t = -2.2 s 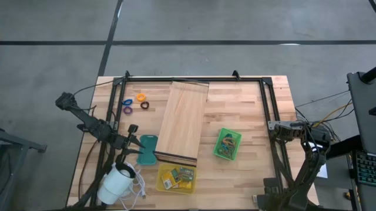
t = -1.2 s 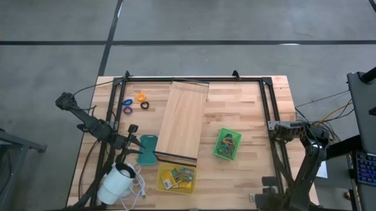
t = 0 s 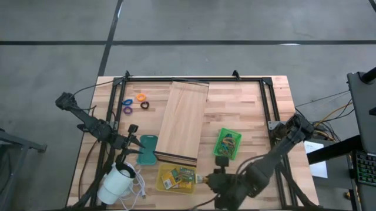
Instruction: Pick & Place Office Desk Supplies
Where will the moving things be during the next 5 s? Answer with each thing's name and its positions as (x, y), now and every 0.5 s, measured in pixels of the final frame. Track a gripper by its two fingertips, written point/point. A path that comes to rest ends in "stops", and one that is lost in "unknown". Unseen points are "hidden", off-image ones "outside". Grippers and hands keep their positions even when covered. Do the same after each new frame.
small staple box: (200, 179) (195, 179) (190, 180) (190, 179) (189, 179) (183, 180) (176, 182) (178, 184) (182, 186) (185, 184) (185, 184)
robot's right gripper: (207, 182)/(207, 178) (199, 182)/(199, 177) (194, 185)/(194, 181) (193, 185)/(193, 181) (192, 185)/(192, 181) (183, 186)/(182, 182) (177, 188)/(177, 184) (183, 189)/(183, 185) (185, 191)/(185, 185) (186, 190)/(186, 181) (187, 175)/(189, 166)

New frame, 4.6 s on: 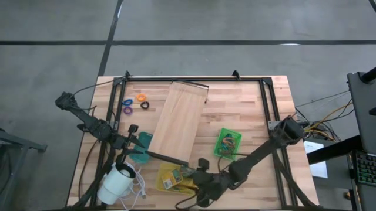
wooden desk shelf: (179, 122) (179, 122) (176, 120) (176, 120) (176, 120) (176, 120) (180, 120) (193, 117) (197, 117) stops
robot's right gripper: (186, 188)/(187, 179) (186, 172)/(188, 164) (185, 164)/(188, 156) (187, 162)/(191, 154) (182, 160)/(185, 152) (182, 157)/(183, 154) (187, 158)/(188, 156) (203, 153)/(204, 152) (205, 155)/(205, 154) (204, 156)/(206, 153) (204, 162)/(208, 155)

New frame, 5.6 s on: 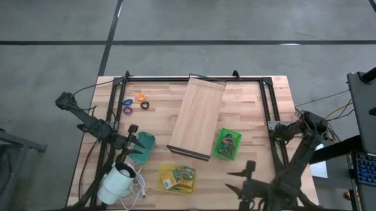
robot's left gripper: (145, 149)/(143, 154) (145, 149)/(143, 154) (145, 149)/(143, 154) (145, 149)/(143, 154) (145, 149)/(143, 154) (145, 149)/(143, 154) (145, 149)/(143, 154) (145, 149)/(143, 154) (145, 149)/(143, 154) (145, 148)/(144, 153) (144, 131)/(144, 136)
robot's right gripper: (224, 182)/(226, 172) (234, 164)/(237, 155) (233, 165)/(232, 155) (245, 145)/(243, 135) (249, 142)/(247, 133) (244, 129)/(244, 120) (237, 126)/(237, 118) stops

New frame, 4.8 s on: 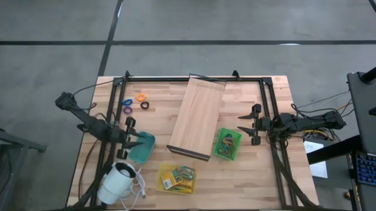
robot's left gripper: (145, 138)/(144, 143) (145, 119)/(146, 124) (136, 118)/(138, 121) (141, 108)/(144, 110) (148, 107)/(151, 109) (145, 102)/(152, 106) (146, 107)/(151, 110) (148, 108)/(151, 110) (149, 108)/(150, 109) (147, 114)/(147, 114) (147, 129)/(148, 129)

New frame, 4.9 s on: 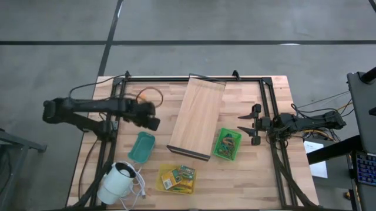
robot's left gripper: (148, 124)/(149, 124) (144, 142)/(145, 142) (146, 146)/(147, 147) (146, 146)/(148, 147) (145, 145)/(150, 146) (143, 124)/(148, 125) (131, 106)/(136, 107) (131, 108)/(136, 109) (128, 111)/(133, 113) stops

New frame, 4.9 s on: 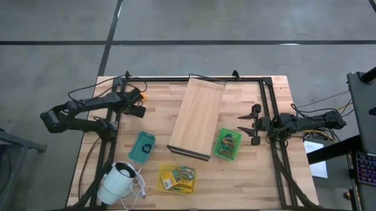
robot's left gripper: (129, 109)/(133, 110) (128, 114)/(132, 114) (131, 116)/(134, 116) (134, 119)/(138, 119) (136, 118)/(139, 119) (139, 113)/(142, 114) (135, 116)/(139, 116) (137, 115)/(141, 116) (137, 116)/(139, 116) stops

